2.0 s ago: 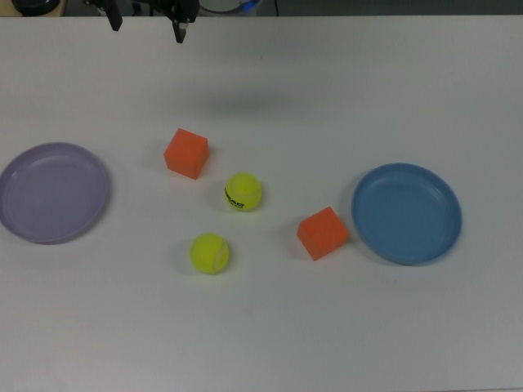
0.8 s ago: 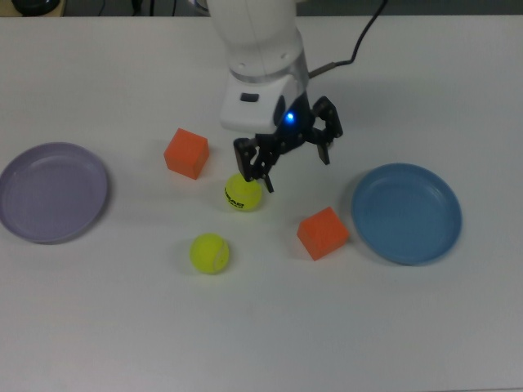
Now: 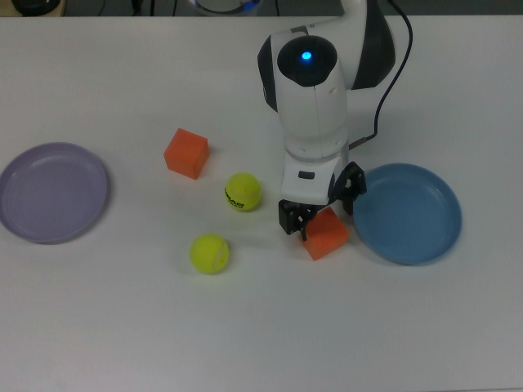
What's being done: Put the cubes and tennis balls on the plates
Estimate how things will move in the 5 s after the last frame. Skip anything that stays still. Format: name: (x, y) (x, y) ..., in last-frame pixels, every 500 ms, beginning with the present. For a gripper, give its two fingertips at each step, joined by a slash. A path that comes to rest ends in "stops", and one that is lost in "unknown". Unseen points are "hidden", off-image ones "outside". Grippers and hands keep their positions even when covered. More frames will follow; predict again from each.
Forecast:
orange cube: (323, 234) (324, 234) (344, 234) (415, 204) (417, 204) (393, 209) (387, 210) stops
gripper: (303, 237)/(346, 214) (301, 244)/(338, 223) (320, 243)/(350, 226) (397, 211)/(424, 194) (400, 211)/(429, 194) (380, 186)/(424, 167) (227, 98)/(284, 104) (139, 105)/(185, 123) (147, 118)/(189, 136) (154, 133)/(195, 150) (165, 138)/(206, 153)

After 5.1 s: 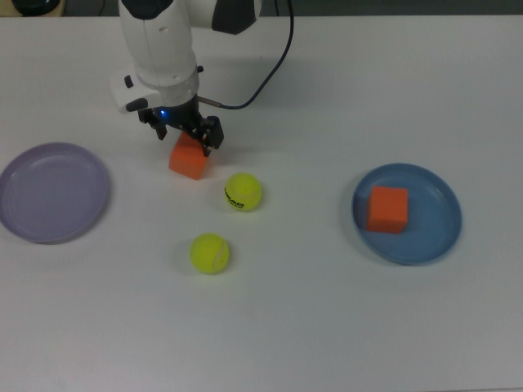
orange cube: (189, 155) (183, 154) (184, 154) (187, 157) (241, 156) (327, 156) (375, 181) (392, 187) (391, 190) stops
gripper: (164, 138)/(206, 153) (159, 133)/(201, 148) (169, 139)/(212, 152) (178, 149)/(207, 157) (208, 133)/(242, 136) (313, 157)/(349, 154) (356, 181)/(390, 178) (372, 184)/(406, 180) (367, 182)/(416, 176) (366, 160)/(425, 157) (229, 141)/(283, 156)

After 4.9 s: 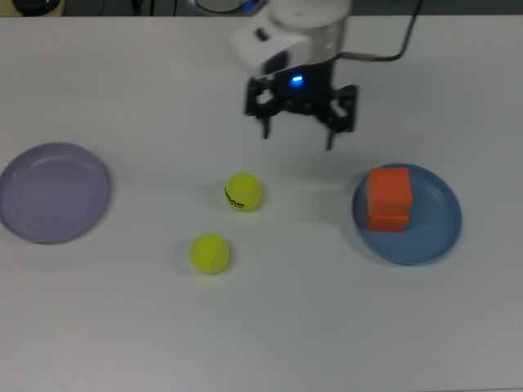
yellow tennis ball with black logo: (243, 192) (243, 192) (243, 192) (241, 193) (193, 187) (91, 169) (78, 177) (77, 175) (82, 176) stops
gripper: (272, 135)/(331, 145) (210, 149)/(259, 166) (216, 174)/(261, 190) (220, 180)/(263, 196) (209, 190)/(241, 202) (80, 160)/(109, 178) (71, 170)/(98, 188) (40, 154)/(78, 179) (119, 180)/(166, 194) (186, 231)/(234, 239) (188, 247)/(235, 254)

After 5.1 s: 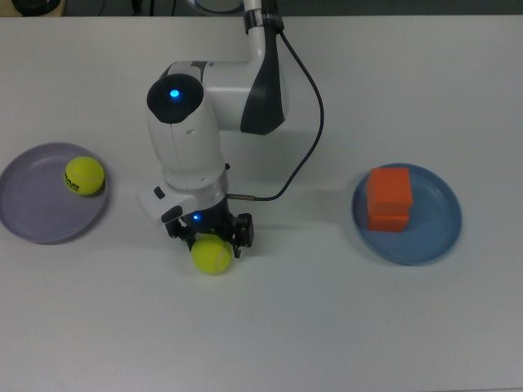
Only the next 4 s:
yellow tennis ball: (212, 254) (195, 254) (25, 203) (22, 198) (42, 190) (41, 182) (37, 180) stops
gripper: (190, 248)/(236, 254) (184, 253)/(220, 259) (23, 195)/(52, 212) (18, 188)/(42, 205) (30, 173)/(64, 194) (42, 113)/(89, 132) (135, 35)/(196, 38) (149, 30)/(209, 32) (150, 31)/(210, 34)

